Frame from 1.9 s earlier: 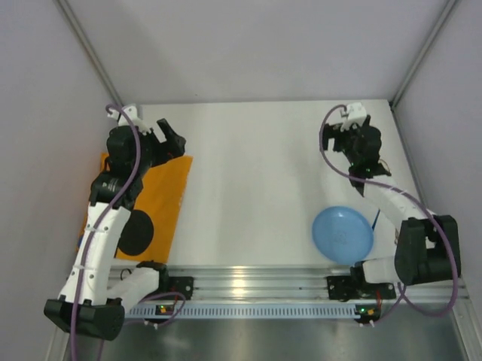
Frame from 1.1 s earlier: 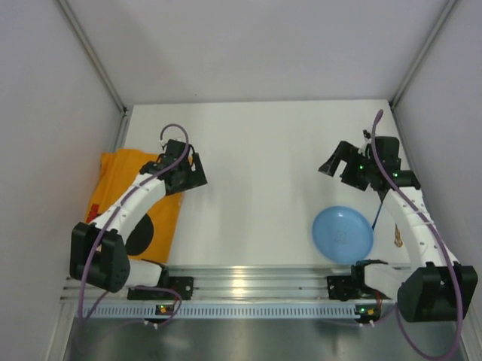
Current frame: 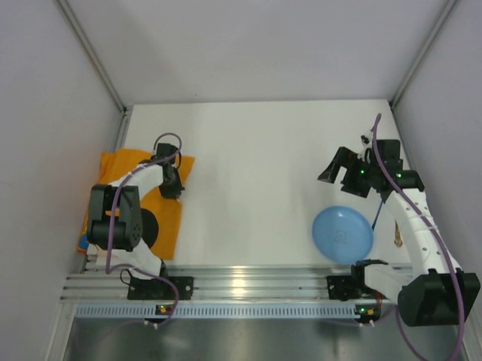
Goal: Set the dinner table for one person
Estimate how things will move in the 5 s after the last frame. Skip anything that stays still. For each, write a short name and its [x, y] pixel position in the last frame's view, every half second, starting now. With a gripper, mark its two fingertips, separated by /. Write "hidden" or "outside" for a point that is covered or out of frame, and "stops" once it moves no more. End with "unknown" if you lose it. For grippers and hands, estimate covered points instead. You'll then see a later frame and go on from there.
orange Mickey Mouse placemat: [133, 204] [160, 194] [208, 185] [232, 183] [232, 183] [232, 183] [233, 183] [234, 184] stops
blue plate: [343, 235] [343, 235] [343, 235] [343, 235] [343, 235] [342, 233] [348, 223] [351, 210] [335, 202] [284, 187] [265, 193]
robot's left gripper: [176, 197]/[176, 197] [200, 168]/[200, 168] [283, 164]/[292, 163] [281, 169]/[304, 164] [215, 177]/[239, 170] [194, 215]/[218, 208] [197, 225]/[221, 218] [213, 222]/[236, 218] [206, 214]/[231, 211] [174, 212]/[201, 206] [165, 219]/[192, 210]
robot's right gripper: [320, 178]/[342, 188] [320, 176]/[342, 187] [324, 178]/[347, 189] [332, 183]/[356, 194] [323, 209]/[347, 220] [310, 207]/[335, 211] [322, 209]/[327, 209] [332, 206]/[332, 206] [310, 197]/[310, 197] [244, 188]/[244, 188] [240, 197]/[241, 197]

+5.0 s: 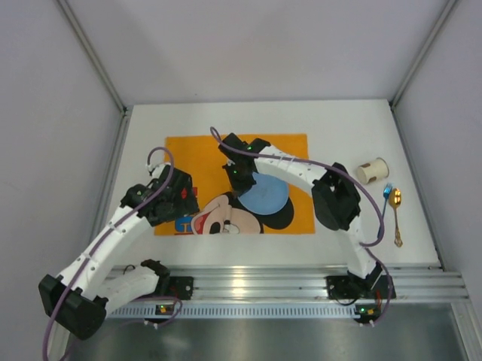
orange Mickey Mouse placemat: [236, 185] [249, 188] stops
blue plate: [263, 193] [282, 192] [269, 184] [251, 184] [249, 184] stops
cream metal cup: [373, 171] [373, 171] [373, 171] [373, 171] [373, 171] [373, 171] [373, 171] [373, 171] [370, 171] [367, 171] [340, 148]
robot's right gripper: [238, 196]/[238, 196] [257, 200]/[258, 200] [240, 180]/[241, 179] [224, 190]/[224, 190] [220, 176]/[236, 174] [358, 123]/[372, 137] [394, 140]/[403, 157] [380, 156]/[388, 172] [363, 162]/[365, 166] [366, 159]/[367, 159] [308, 120]/[308, 120]

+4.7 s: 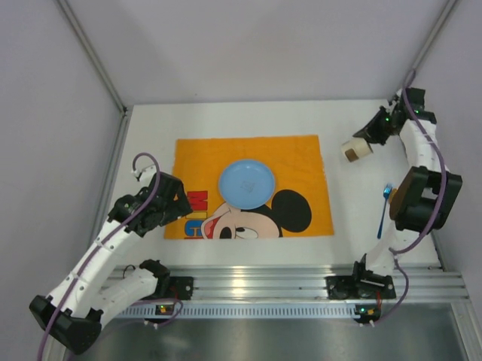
cream metal cup: [356, 150] [325, 146] [302, 143] stops
blue fork: [384, 211] [384, 211] [384, 211] hidden hidden [384, 211] [384, 210] [380, 206] [375, 202] [352, 183] [327, 157]
robot's left gripper: [158, 220]/[185, 208] [159, 220]/[186, 209] [159, 221]/[185, 209] [159, 220]/[185, 209] [159, 220]/[185, 209] [160, 221]/[187, 210] [162, 221]/[189, 211] [163, 221]/[190, 212] [163, 221]/[190, 212] [162, 221]/[189, 211] [181, 209]/[206, 201]
robot's right gripper: [354, 137]/[355, 137] [296, 122]/[296, 123] [296, 131]/[297, 131] [289, 147]/[301, 147] [290, 121]/[317, 124] [387, 180]/[412, 195] [391, 205]/[413, 223] [389, 210]/[398, 218] [381, 204]/[382, 204] [344, 188]/[344, 188] [331, 155]/[331, 155]

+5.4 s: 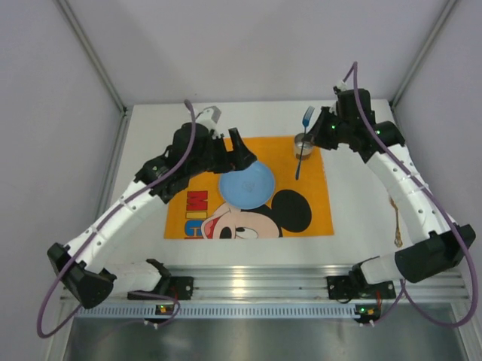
blue fork: [304, 143] [294, 146] [282, 153] [209, 166] [201, 184] [202, 195] [203, 198] stops
robot's left gripper: [232, 160]/[255, 157] [281, 168]/[299, 172] [281, 173]/[281, 173] [213, 190]/[213, 190] [204, 201]/[204, 201] [203, 205]/[204, 204] [201, 209]/[204, 203] [193, 210]/[203, 194] [182, 215]/[197, 201] stops
robot's right gripper: [304, 140]/[304, 140] [295, 140]/[295, 140] [281, 132]/[299, 142] [274, 133]/[296, 144] [274, 139]/[296, 150] [275, 142]/[297, 152] [287, 142]/[309, 152] [336, 160]/[359, 174] [374, 198]/[397, 216] [388, 206]/[409, 220] [401, 208]/[404, 210]

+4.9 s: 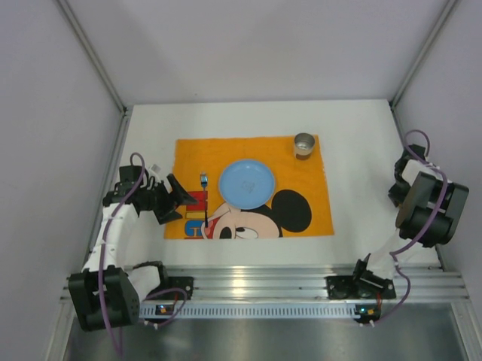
gold spoon: hidden [391, 209] [348, 187] [347, 187] [344, 185] [309, 177] [291, 193] [288, 194] stops
robot's left gripper: [182, 216]/[197, 202] [182, 215]/[196, 202] [181, 215]/[196, 202] [181, 215]/[196, 201] [181, 215]/[196, 201] [181, 215]/[196, 201] [179, 215]/[195, 202] [179, 215]/[194, 202] [179, 215]/[194, 202] [179, 216]/[195, 202] [154, 169]/[178, 161]
robot's right gripper: [399, 207]/[403, 210] [398, 204]/[399, 205] [347, 182]/[352, 184] [345, 186]/[346, 187] [354, 180]/[354, 180] [309, 177]/[309, 177] [293, 189]/[293, 189] [288, 190]/[288, 190] [287, 190]/[290, 190] [281, 185]/[304, 183] [285, 212]/[307, 208]

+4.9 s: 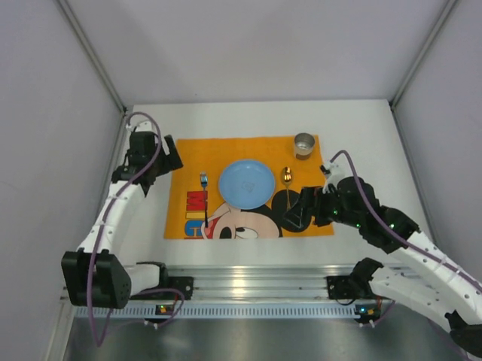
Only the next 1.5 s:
robot's left gripper: [155, 169]/[178, 161] [163, 187]/[184, 184] [158, 179]/[181, 177] [158, 178]/[181, 175]
robot's right gripper: [285, 214]/[306, 210] [302, 212]/[323, 205] [311, 208]/[335, 200] [297, 171]/[325, 168]

